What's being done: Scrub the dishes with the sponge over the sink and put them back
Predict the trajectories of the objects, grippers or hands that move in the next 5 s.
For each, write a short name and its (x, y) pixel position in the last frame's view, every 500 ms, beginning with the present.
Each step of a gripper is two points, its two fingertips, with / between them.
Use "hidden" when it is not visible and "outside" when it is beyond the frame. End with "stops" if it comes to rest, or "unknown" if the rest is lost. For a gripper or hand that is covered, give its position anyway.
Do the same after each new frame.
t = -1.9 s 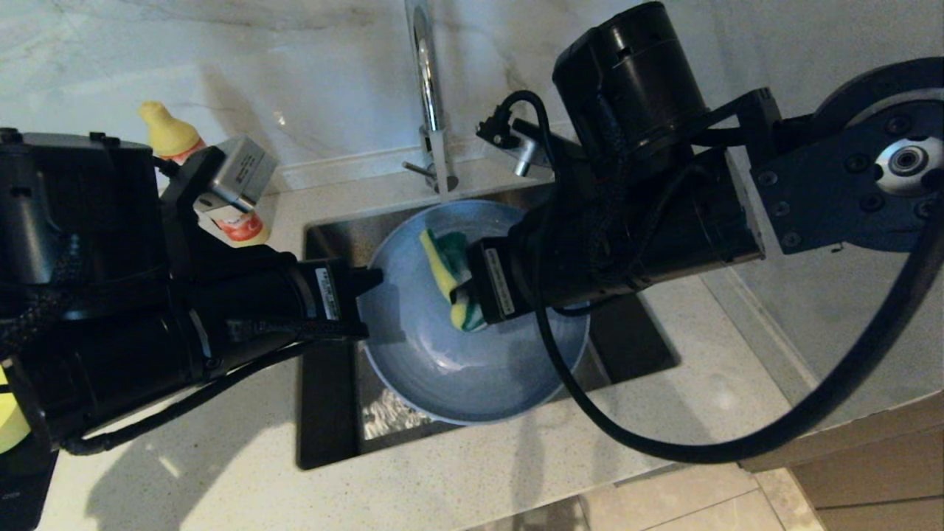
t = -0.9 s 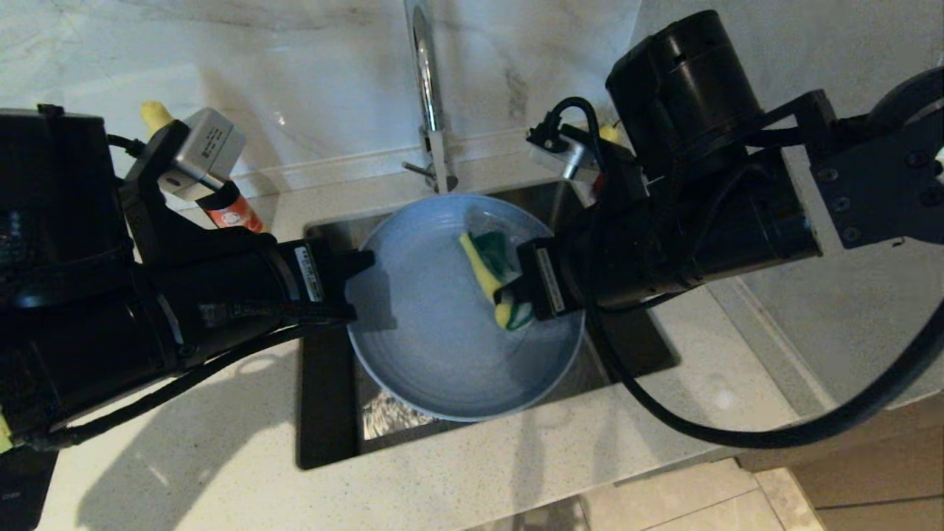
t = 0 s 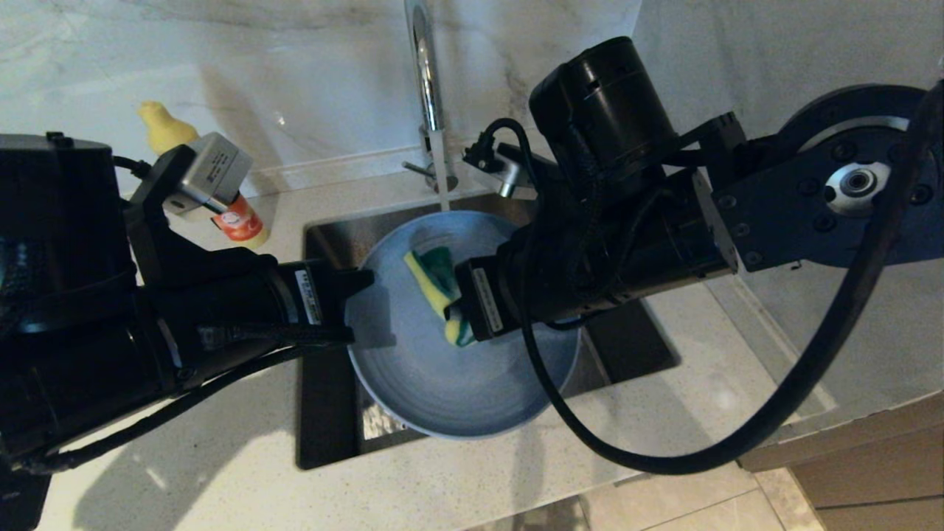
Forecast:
blue plate: (463, 323) (463, 344) (450, 325) (451, 268) (467, 245) (479, 251) (488, 273) (482, 276) (444, 262) (362, 249) (278, 198)
yellow-green sponge: (441, 294) (517, 231) (598, 197) (627, 160) (635, 169) (635, 174) (637, 170) (644, 162) (659, 145) (671, 132) (668, 133)
robot's left gripper: (363, 275)/(364, 275) (362, 302)/(363, 301) (370, 312)/(371, 312) (376, 263)/(377, 263) (399, 242)/(400, 241) (413, 245)/(413, 245) (425, 263)/(426, 263) (422, 272)/(422, 272) (370, 238)/(370, 237) (293, 241)/(294, 241) (191, 177)/(192, 177)
robot's right gripper: (433, 323)/(435, 322) (502, 264)/(504, 264) (590, 221)/(591, 221) (609, 164)/(610, 165) (621, 187)/(621, 188) (620, 191)/(621, 192) (620, 190)/(621, 191) (626, 182)/(627, 183) (639, 166)/(639, 167) (652, 151)/(652, 152) (649, 154)/(650, 155)

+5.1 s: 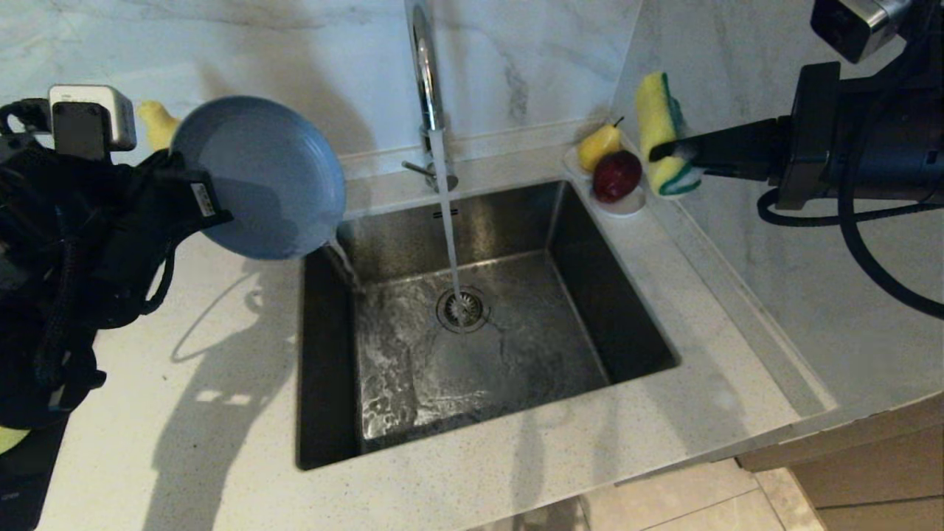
blue plate: (258, 178) (262, 170) (239, 205) (213, 243) (187, 280) (175, 293) (171, 302) stops
yellow-green sponge: (667, 134) (658, 141) (654, 145) (650, 149) (646, 153) (642, 158) (642, 157) (647, 151) (660, 135) (655, 137) (651, 144)
robot's left gripper: (175, 159)/(176, 159) (169, 142)/(170, 142) (180, 187)/(181, 187) (173, 255)/(174, 254) (92, 286)/(93, 285) (82, 315)/(83, 314) (54, 316)/(96, 292) (102, 258)/(148, 240) (225, 177)/(226, 176) (25, 291)/(27, 290) outside
robot's right gripper: (648, 155)/(648, 156) (641, 162)/(641, 163) (641, 162)/(642, 163) (639, 164)/(640, 165) (629, 175)/(630, 176) (626, 178)/(627, 179) (626, 177)/(627, 178) (629, 172)/(630, 173) (641, 158)/(641, 159) (638, 157)/(638, 158) (634, 163)/(634, 164)

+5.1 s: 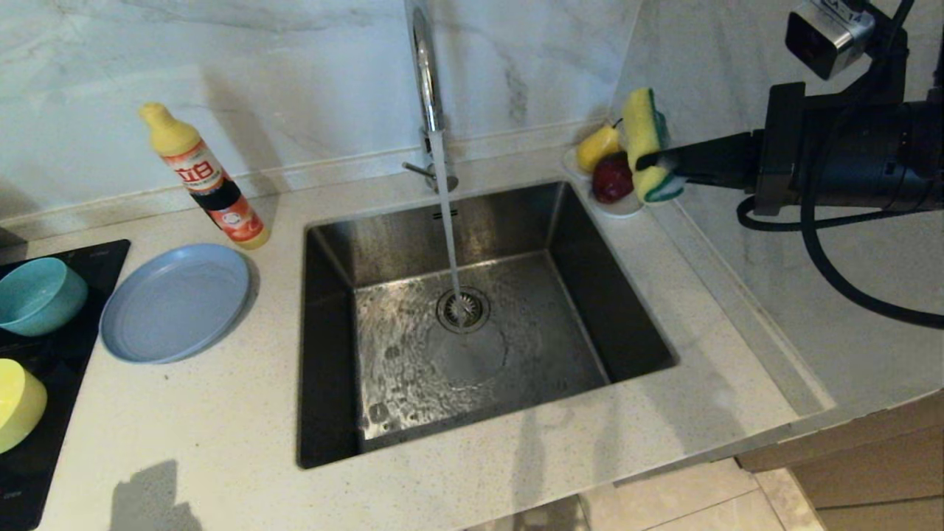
yellow-green sponge: (651, 145) (645, 150) (648, 162) (672, 212) (691, 262) (710, 313) (729, 363) (712, 358) (701, 348) (694, 347) (690, 349)
robot's right gripper: (632, 165)/(633, 165) (628, 170)/(628, 170) (627, 174)/(628, 174) (658, 226)/(659, 226) (700, 322)/(701, 322) (719, 357)/(721, 356) (727, 378)/(729, 378) (707, 371)/(709, 370) (700, 359)/(701, 359) (693, 360)/(717, 349) (688, 365)/(738, 342)

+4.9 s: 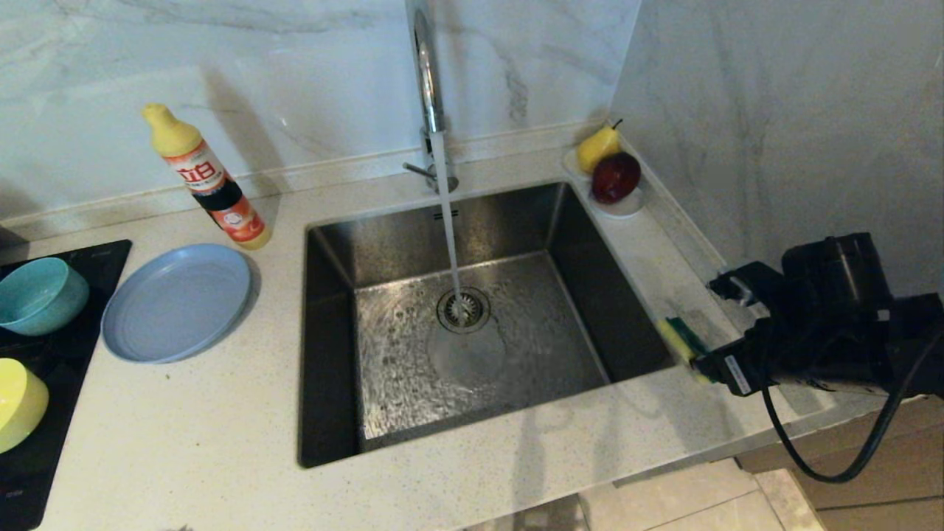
yellow-green sponge: (689, 348) (695, 353) (695, 364) (695, 364) (695, 364) (695, 364) (695, 364) (701, 362) stops
robot's right gripper: (687, 364)/(735, 342) (702, 369)/(762, 342) (708, 371)/(773, 342) (701, 367)/(768, 342) (703, 352)/(716, 349) (692, 356)/(693, 356) (689, 361)/(690, 361) (695, 361)/(697, 361) (710, 354)/(711, 354) (719, 352)/(720, 351) (706, 352)/(708, 351)

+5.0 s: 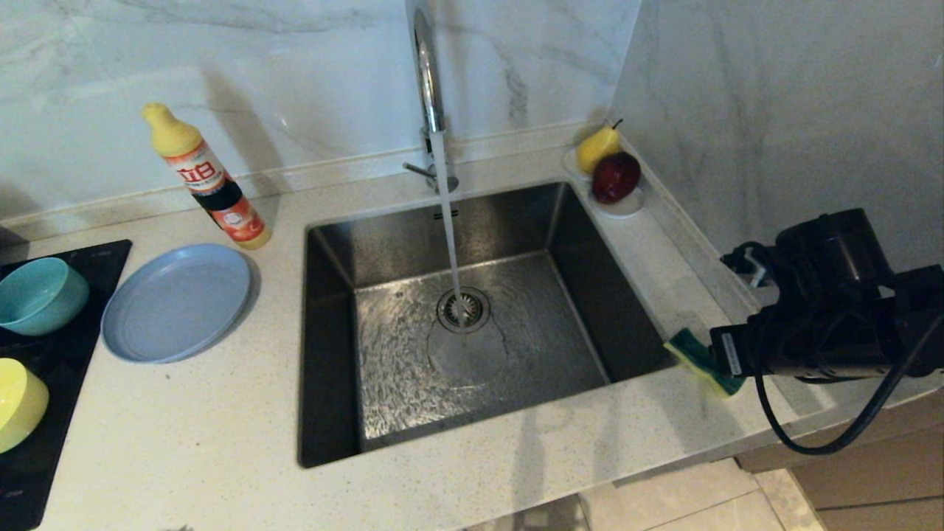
yellow-green sponge: (705, 363) (703, 363) (702, 361) (705, 356) (701, 346) (702, 337) stops
robot's right gripper: (706, 352)/(708, 351) (692, 365)/(693, 365) (685, 371)/(686, 371) (687, 359)/(689, 359) (677, 342)/(678, 342) (668, 329)/(670, 329) (670, 319)/(671, 319) (690, 291)/(692, 291) (796, 269)/(798, 269) outside outside

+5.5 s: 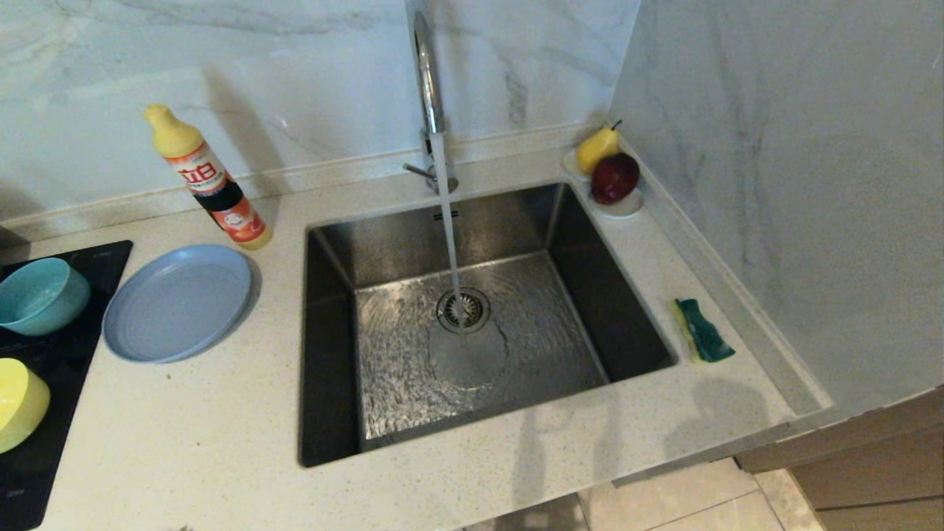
robot's left gripper: outside outside outside outside outside outside outside outside (104, 336)/(104, 336) (335, 270)/(335, 269) (383, 260)/(383, 260)

